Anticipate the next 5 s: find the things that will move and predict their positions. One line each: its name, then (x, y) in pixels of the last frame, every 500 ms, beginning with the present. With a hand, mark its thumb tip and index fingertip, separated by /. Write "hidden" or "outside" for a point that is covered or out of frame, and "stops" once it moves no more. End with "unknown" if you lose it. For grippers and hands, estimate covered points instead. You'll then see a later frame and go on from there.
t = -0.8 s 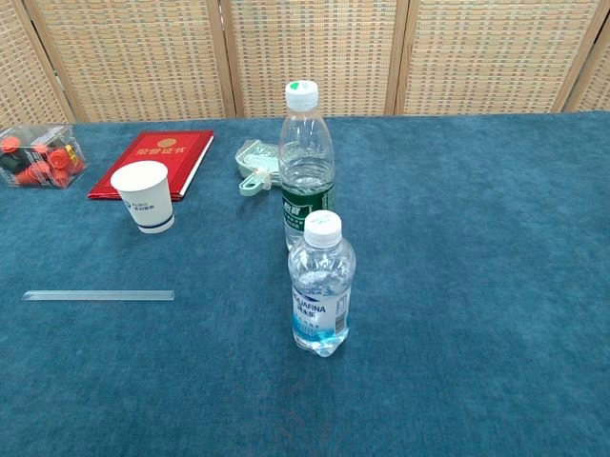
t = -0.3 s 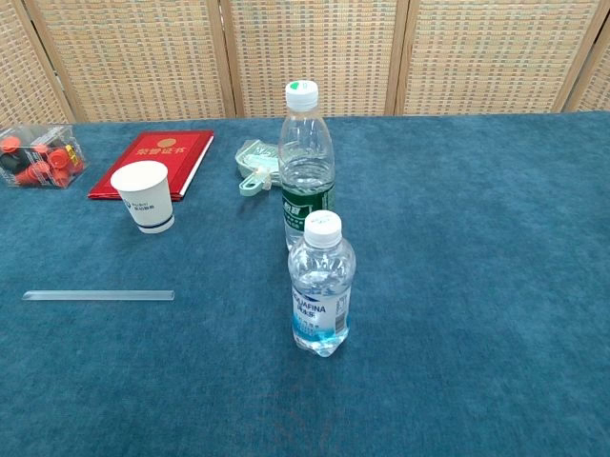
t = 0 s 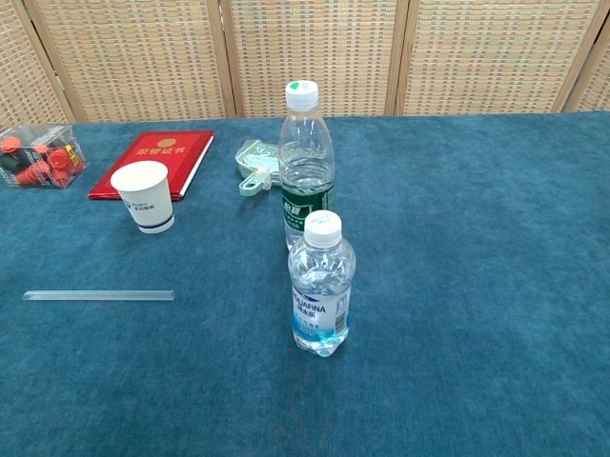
clear plastic straw: (98, 295) (98, 295) (98, 295) (98, 295) (97, 296) (98, 293) (107, 254) (83, 110) (92, 82) (122, 114) (128, 147)
left robot hand: outside (88, 297)/(118, 250) (130, 291)/(148, 269) (145, 299)/(157, 281) (153, 305)/(160, 292) (154, 299)/(158, 288) (155, 252)/(161, 240) (92, 60)/(92, 45) (87, 29)/(83, 14) (118, 63)/(113, 49) (127, 101)/(123, 89)

